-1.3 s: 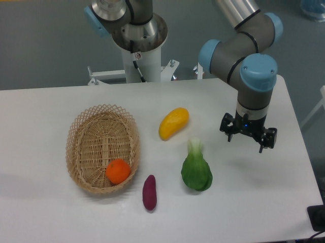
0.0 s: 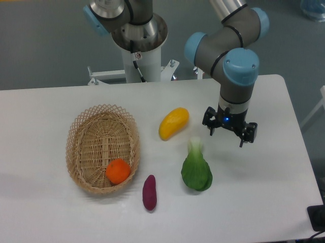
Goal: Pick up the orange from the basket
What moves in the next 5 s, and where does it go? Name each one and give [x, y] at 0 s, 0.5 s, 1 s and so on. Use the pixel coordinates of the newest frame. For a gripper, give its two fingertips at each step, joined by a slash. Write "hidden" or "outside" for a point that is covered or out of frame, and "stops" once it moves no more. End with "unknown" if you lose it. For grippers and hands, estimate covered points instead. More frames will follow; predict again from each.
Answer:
gripper: [239, 144]/[212, 134] [223, 148]/[196, 138] [199, 155]/[169, 150] [169, 160]/[139, 158] [141, 160]/[111, 160] [128, 160]/[98, 162] [126, 160]/[97, 163] [126, 162]/[98, 167] [129, 165]/[102, 173] [123, 169]/[106, 175] [121, 169]/[102, 174]

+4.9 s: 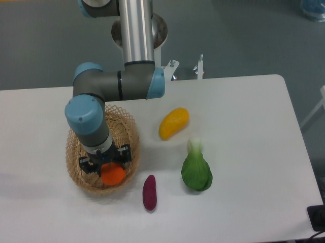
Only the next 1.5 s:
orange: [113, 173] [123, 175] [164, 168] [205, 159]
gripper: [121, 168]/[103, 173] [130, 173]/[111, 177] [171, 166]/[152, 170] [215, 160]/[195, 159]

